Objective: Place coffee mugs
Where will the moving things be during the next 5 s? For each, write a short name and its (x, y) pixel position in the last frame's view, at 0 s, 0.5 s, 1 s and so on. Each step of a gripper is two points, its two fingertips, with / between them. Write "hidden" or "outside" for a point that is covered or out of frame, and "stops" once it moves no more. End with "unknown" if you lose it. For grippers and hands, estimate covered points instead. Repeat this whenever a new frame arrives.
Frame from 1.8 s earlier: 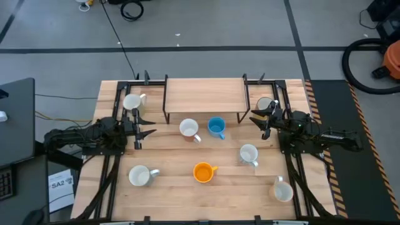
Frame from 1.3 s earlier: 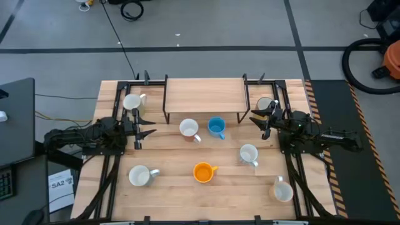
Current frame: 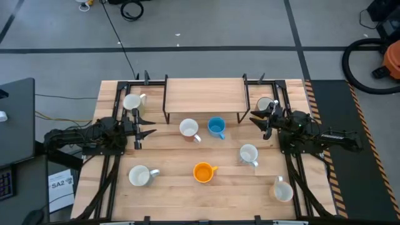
mustard yellow mug with white handle: (264, 109) (264, 109) (264, 109) (264, 109) (264, 109) (264, 109) (264, 109) (264, 109) (265, 110) (269, 109) (269, 98)
robot's right gripper: (250, 117)/(251, 112) (258, 111)/(259, 106) (261, 100)/(265, 94) (265, 95)/(269, 89) (268, 97)/(271, 92) (267, 100)/(270, 95) (266, 102)/(269, 98) (268, 103)/(268, 102) (269, 103)/(269, 103) (272, 104)/(273, 104) (273, 92)/(273, 91)

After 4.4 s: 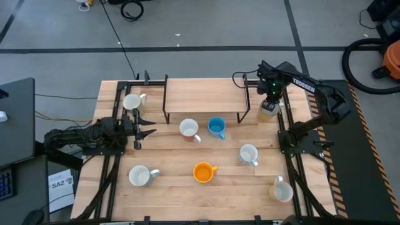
mustard yellow mug with white handle: (269, 111) (271, 103) (265, 80) (251, 79) (244, 78) (239, 77) stops
robot's right gripper: (272, 104)/(272, 104) (274, 96)/(274, 96) (272, 73)/(273, 73) (260, 73)/(261, 73) (247, 72)/(247, 72) (243, 72)/(243, 72) (244, 71)/(244, 70) (243, 71)/(244, 71) stops

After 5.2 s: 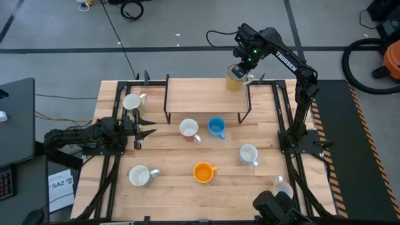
robot's left gripper: (156, 123)/(157, 129) (156, 123)/(157, 129) (156, 123)/(157, 129) (156, 123)/(157, 129) (156, 123)/(157, 129) (155, 121)/(155, 127) (151, 118)/(151, 124) (178, 125)/(178, 132) (190, 133)/(190, 140) stops
robot's right gripper: (242, 73)/(243, 72) (243, 69)/(245, 67) (241, 71)/(244, 68) (240, 71)/(246, 67) (244, 68)/(250, 64) (256, 71)/(261, 65) (255, 95)/(258, 89) (248, 115)/(250, 108) (246, 121)/(248, 114) stops

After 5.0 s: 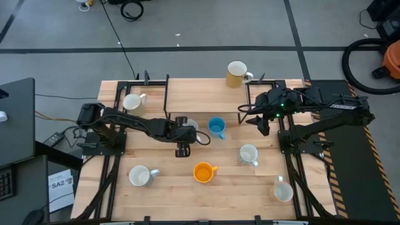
red mug with white handle: (189, 130) (189, 135) (195, 135) (207, 114) (211, 80) (213, 78) (214, 79) (213, 79) (212, 79) (214, 79) (217, 80)
robot's left gripper: (190, 135)/(190, 141) (190, 138)/(190, 139) (194, 145)/(194, 146) (209, 119)/(209, 121) (208, 83)/(208, 85) (212, 83)/(213, 85) (213, 83)/(214, 84) (212, 84)/(212, 85) (212, 83)/(212, 85) (213, 83)/(213, 85) (216, 79)/(217, 83)

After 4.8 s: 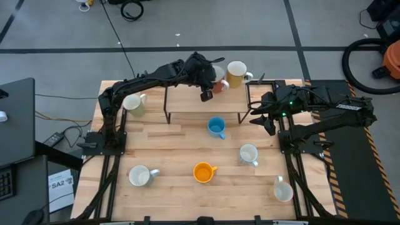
robot's left gripper: (215, 80)/(216, 83) (216, 79)/(217, 83) (216, 78)/(217, 82) (215, 73)/(217, 77) (217, 73)/(220, 80) (221, 78)/(223, 87) (207, 90)/(209, 100) (165, 103)/(168, 112) (144, 96)/(149, 104) (137, 99)/(143, 105) (136, 101)/(143, 105)

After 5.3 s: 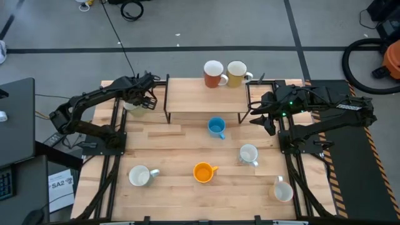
pale green mug with white handle: (134, 105) (134, 105) (134, 105) (131, 103) (129, 96) (138, 76) (160, 86) (177, 97) (182, 100) stops
robot's left gripper: (138, 101)/(145, 104) (137, 105)/(143, 107) (139, 105)/(140, 106) (137, 105)/(138, 105) (137, 96)/(139, 97) (144, 82)/(146, 82) (160, 87)/(160, 88) (173, 105)/(173, 106) (181, 108)/(180, 109) (181, 102)/(181, 104) (181, 104)/(181, 106)

